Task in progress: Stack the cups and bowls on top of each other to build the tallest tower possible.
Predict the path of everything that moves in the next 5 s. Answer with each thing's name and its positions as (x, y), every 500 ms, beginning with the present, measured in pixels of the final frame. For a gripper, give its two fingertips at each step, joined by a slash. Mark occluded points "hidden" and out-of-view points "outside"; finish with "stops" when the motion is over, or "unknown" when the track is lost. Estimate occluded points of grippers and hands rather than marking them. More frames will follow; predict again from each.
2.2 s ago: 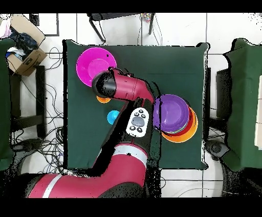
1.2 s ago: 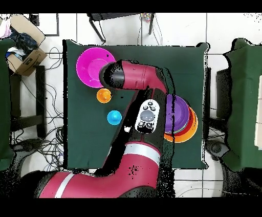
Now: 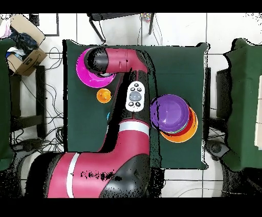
large pink bowl: (96, 67) (96, 67) (96, 67) (96, 67) (96, 67) (96, 67) (97, 67) (96, 66) (93, 63) (92, 61) (96, 61)
gripper: (111, 61)/(119, 62) (111, 63)/(119, 65) (115, 65)/(123, 67) (111, 65)/(119, 67) (109, 65)/(117, 67) (112, 67)/(119, 69) (111, 69)/(119, 70) (109, 69)/(116, 71) (109, 65)/(110, 66) (108, 64)/(109, 64) (110, 62)/(110, 62)

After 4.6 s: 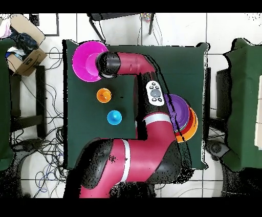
large pink bowl: (92, 61) (97, 61) (104, 61) (107, 62) (112, 66) (128, 73) (139, 79) (138, 82) (139, 84) (148, 87) (160, 94)
gripper: (108, 64)/(109, 64) (112, 62)/(112, 62) (124, 61)/(124, 61) (128, 61)/(128, 61) (129, 59)/(129, 59) (147, 65)/(147, 65) (159, 70)/(159, 70) (157, 72)/(157, 72) (154, 72)/(154, 72) (168, 77)/(168, 77) (178, 83)/(178, 83)

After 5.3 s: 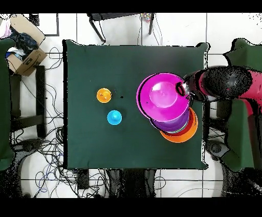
large pink bowl: (163, 97) (162, 98) (164, 106) (166, 111) (167, 112) (167, 112) (167, 113) (167, 114) (168, 113) (170, 109) (170, 108)
gripper: (179, 85)/(179, 85) (177, 87)/(177, 87) (179, 94)/(179, 94) (181, 99)/(181, 99) (181, 100)/(181, 100) (182, 101)/(182, 101) (182, 101)/(182, 101) (181, 102)/(181, 102) (182, 102)/(182, 102) (180, 104)/(187, 100) (181, 104)/(188, 100)

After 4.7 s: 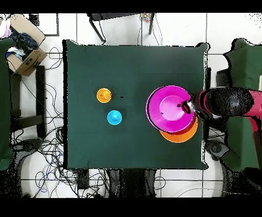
large pink bowl: (171, 109) (169, 108) (167, 107) (164, 94) (162, 78) (164, 56) (164, 48) stops
purple bowl: hidden hidden hidden hidden (163, 85) (163, 74) (161, 76) (158, 76) (153, 76) (150, 77) (150, 77)
green bowl: hidden hidden hidden hidden (164, 91) (162, 81) (161, 81) (158, 80) (153, 81) (151, 81) (150, 81)
blue bowl: hidden (174, 115) (173, 115) (169, 106) (166, 98) (167, 94) (167, 94) (168, 94) (170, 94) stops
red bowl: (176, 117) (176, 118) (176, 118) (171, 110) (167, 104) (168, 102) (168, 102) (170, 102) (171, 102) stops
large orange bowl: (178, 123) (178, 123) (178, 123) (174, 120) (171, 117) (169, 117) (169, 118) (171, 118) stops
gripper: (180, 104)/(188, 100) (180, 104)/(187, 100) (178, 104)/(185, 100) (177, 103)/(184, 99) (177, 103)/(184, 99) (177, 103)/(184, 99) (174, 103)/(181, 98) (166, 94)/(173, 89) (157, 83)/(163, 79) (156, 82)/(163, 78) (166, 86)/(173, 81)

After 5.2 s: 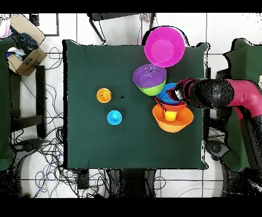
purple bowl: (150, 77) (150, 77) (150, 77) (150, 77) (150, 77) (150, 77) (150, 77) (150, 77) (150, 77) (148, 77) (145, 78)
blue bowl: (172, 94) (172, 94) (172, 94) (172, 94) (172, 94) (172, 94) (171, 94) (170, 94) (168, 93) (164, 92) (161, 97)
red bowl: (173, 102) (173, 102) (173, 102) (173, 102) (173, 102) (173, 102) (172, 102) (171, 101) (169, 101) (163, 100) (163, 104)
large orange bowl: (173, 118) (173, 118) (173, 118) (173, 118) (173, 118) (173, 118) (172, 117) (173, 118) (173, 119) (175, 121) (180, 130)
yellow cup: (170, 115) (170, 115) hidden hidden hidden (170, 115) hidden hidden (169, 114) (169, 112) (179, 133)
gripper: (171, 90)/(178, 86) (175, 107)/(182, 102) (164, 119)/(171, 113) (158, 120)/(164, 114) (153, 124)/(159, 119) (154, 127)/(160, 122) (157, 130)/(163, 125) (161, 134)/(166, 129) (161, 135)/(167, 131) (157, 131)/(162, 127) (161, 128)/(164, 126)

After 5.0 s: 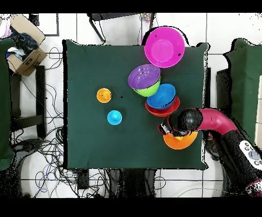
purple bowl: (145, 78) (144, 78) (145, 79) (140, 73) stops
green bowl: (146, 82) (146, 82) (147, 82) (142, 78) stops
blue bowl: (161, 97) (160, 97) (159, 97) (153, 94) (152, 94) (154, 94) (155, 94) stops
red bowl: (163, 104) (163, 104) (162, 102) (155, 99) (154, 99) (156, 98) (157, 98) stops
large orange bowl: (180, 130) (181, 129) (180, 128) (173, 126) (172, 126) (171, 127) (171, 126) (170, 127) stops
yellow cup: (179, 133) (181, 132) (179, 131) (175, 129) (172, 127) (172, 127) hidden hidden hidden (169, 120) (169, 120)
gripper: (161, 128)/(163, 126) (163, 125)/(165, 124) (162, 122)/(164, 121) (156, 121)/(158, 121) (156, 120)/(158, 120) (152, 118)/(159, 117) (153, 117)/(160, 117) (153, 117)/(160, 117) (150, 118)/(158, 119) (151, 123)/(159, 124) (145, 117)/(153, 117)

